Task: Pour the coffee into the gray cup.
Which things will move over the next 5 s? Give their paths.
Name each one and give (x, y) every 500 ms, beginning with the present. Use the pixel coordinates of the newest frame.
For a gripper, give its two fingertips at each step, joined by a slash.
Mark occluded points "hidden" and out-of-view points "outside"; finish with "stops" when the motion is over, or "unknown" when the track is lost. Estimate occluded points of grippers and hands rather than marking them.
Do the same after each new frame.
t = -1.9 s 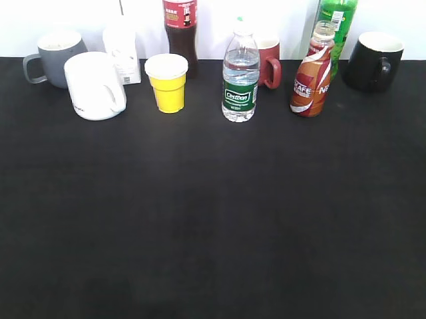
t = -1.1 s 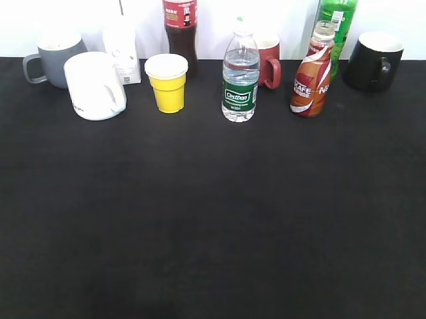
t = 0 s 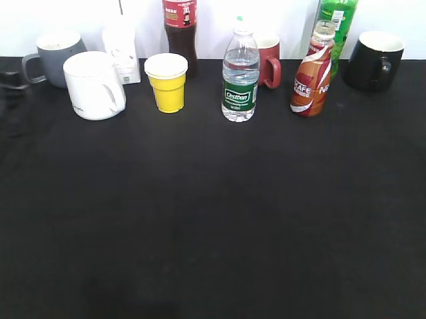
gray mug: (61, 59) (59, 58) (58, 58) (42, 20) (69, 12) (129, 47) (161, 81) (177, 105) (182, 111) stops
Nescafe coffee bottle: (313, 72) (313, 72) (313, 72) (313, 72) (313, 72) (313, 72) (313, 72) (313, 72) (313, 71) (318, 55) (276, 24)
robot's left gripper: outside/(13, 79) (5, 72)/(28, 70) (27, 65)/(31, 65) outside outside (106, 31)/(111, 33) (112, 42)/(117, 44) (147, 94)/(151, 95) (148, 87)/(151, 89) stops
robot's right gripper: outside outside outside outside outside outside outside (332, 101)/(369, 95) (292, 89)/(326, 84) (288, 90)/(315, 85) (266, 17)/(299, 0)

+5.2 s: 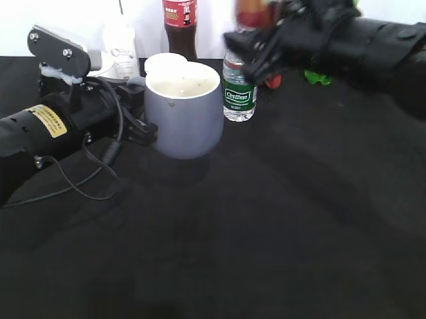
gray mug: (182, 110) (183, 110) (189, 118) stops
Nescafe coffee bottle: (256, 15) (246, 28) (244, 28) (245, 29) (245, 28) (244, 27) stops
robot's left gripper: (148, 87)/(151, 89) (148, 87)/(152, 89) (156, 90)/(160, 92) stops
robot's right gripper: (230, 39)/(261, 15) (237, 49)/(253, 5) (248, 43)/outside (250, 41)/outside (250, 39)/outside (250, 38)/outside (250, 38)/outside (250, 38)/outside (250, 38)/outside (251, 38)/outside (250, 37)/outside

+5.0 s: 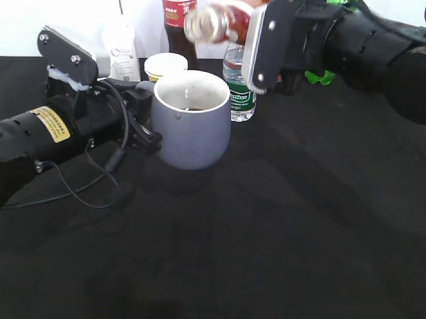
gray mug: (189, 118) (189, 113) (166, 132) (24, 87) (3, 68) (40, 58) (57, 58) (62, 58) stops
Nescafe coffee bottle: (245, 24) (266, 11) (266, 13) (266, 13) (266, 13) (266, 13) (266, 13) (266, 13) (266, 13) hidden hidden
robot's left gripper: (157, 90)/(160, 92) (157, 82)/(161, 84) (134, 99)/(138, 101) outside outside (10, 51)/(13, 52) (32, 53)/(36, 53) (24, 55)/(36, 56) outside/(12, 80) outside outside
robot's right gripper: (250, 37)/outside (237, 24)/(271, 8) (238, 32)/(271, 16) (238, 32)/(271, 16) (238, 32)/(271, 16) (238, 32)/(271, 16) (238, 32)/(271, 16) (238, 32)/(271, 16) (238, 32)/(271, 16) outside (344, 29)/(377, 26)

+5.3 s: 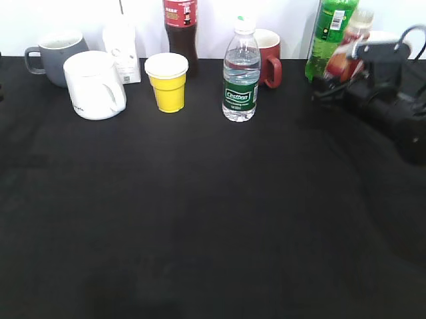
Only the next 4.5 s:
Nescafe coffee bottle: (346, 56) (322, 61) (310, 64) stops
robot's right gripper: (317, 83)/(345, 80) (286, 84)/(310, 79) (294, 99)/(327, 93) (373, 150)/(416, 141) outside stops

